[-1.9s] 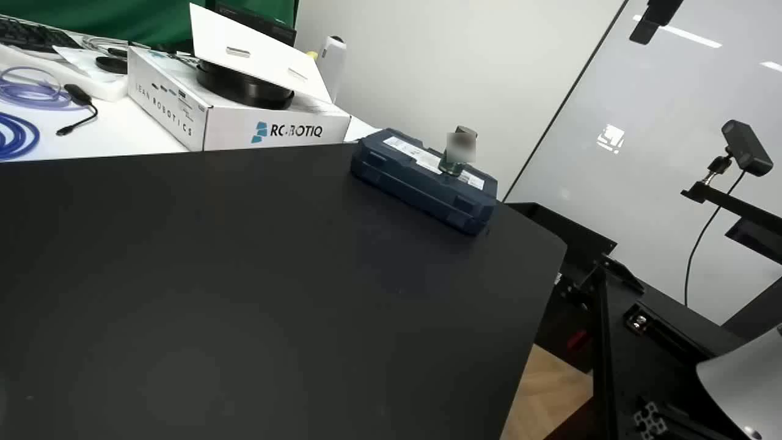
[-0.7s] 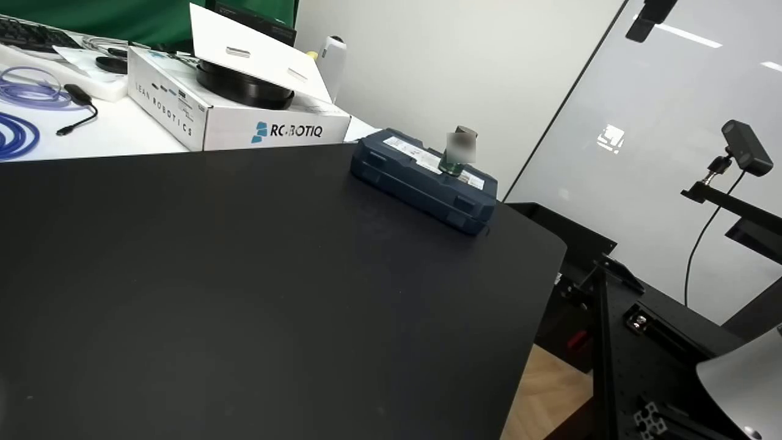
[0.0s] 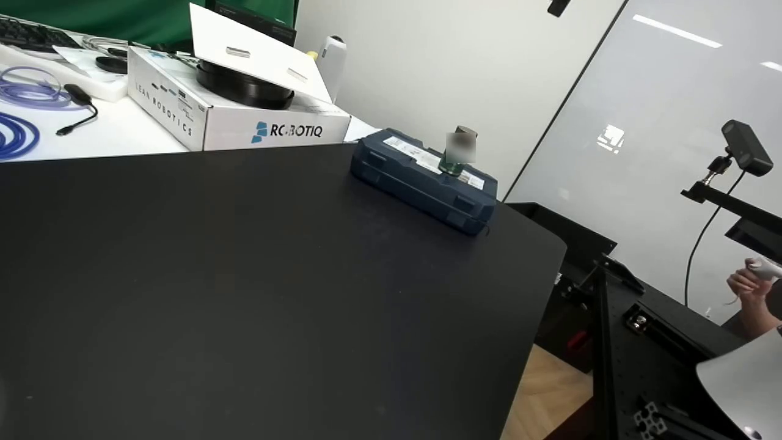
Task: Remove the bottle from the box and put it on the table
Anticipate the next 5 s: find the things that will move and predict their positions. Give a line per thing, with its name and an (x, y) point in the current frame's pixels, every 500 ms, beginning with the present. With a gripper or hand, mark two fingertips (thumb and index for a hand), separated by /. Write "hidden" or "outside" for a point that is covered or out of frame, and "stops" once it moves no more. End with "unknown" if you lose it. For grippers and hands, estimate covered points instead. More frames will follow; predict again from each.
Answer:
green bottle with brown cap: (458, 150) (458, 150) (458, 150) (458, 150) (458, 150) (458, 150) (458, 150) (458, 150) (456, 149) (447, 140) (416, 100)
human hand: (749, 260)/(737, 273) (712, 273)/(693, 265) (703, 290)/(681, 280) (698, 302)/(674, 291) outside outside outside outside outside (718, 318)/(693, 307) outside
gripper: (554, 13)/outside (513, 25)/(497, 16) (488, 57)/(464, 45) (481, 84)/(451, 72) (492, 115)/(459, 106) (489, 129)/(456, 121) (481, 130)/(449, 121) (478, 135)/(446, 126) (467, 137)/(445, 130) (466, 132)/(446, 127) (454, 69)/(434, 63)

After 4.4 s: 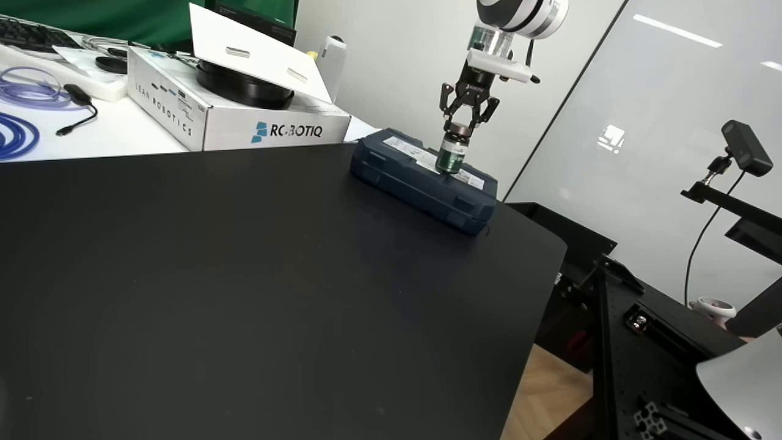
green bottle with brown cap: (453, 148) (422, 108) (392, 68) (363, 35) (370, 93) (376, 151) (381, 202) (381, 204) (382, 206) (375, 210) (368, 213)
gripper: (467, 135)/(447, 130) (458, 86)/(438, 81) (420, 12)/(398, 2) outside (368, 88)/(355, 93) (378, 154)/(370, 166) (379, 172)/(371, 185) (381, 175)/(371, 187) (381, 175)/(371, 187) (378, 176)/(369, 189) (371, 187)/(361, 201)

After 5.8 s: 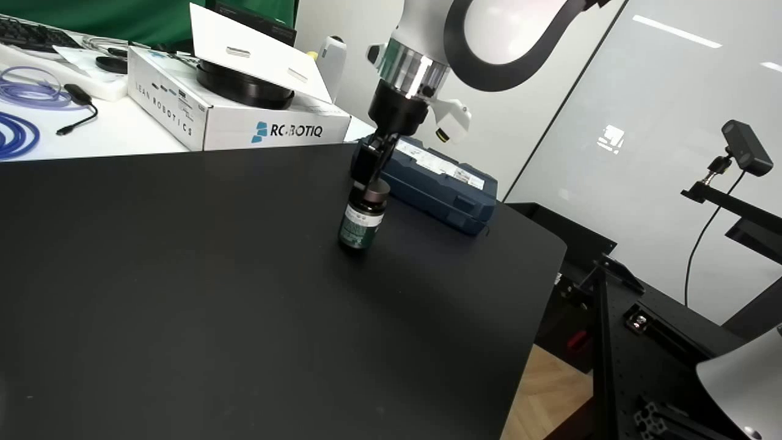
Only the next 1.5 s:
gripper: (367, 185)/(356, 198) (368, 187)/(357, 199) (370, 187)/(358, 201) (373, 162)/(356, 180)

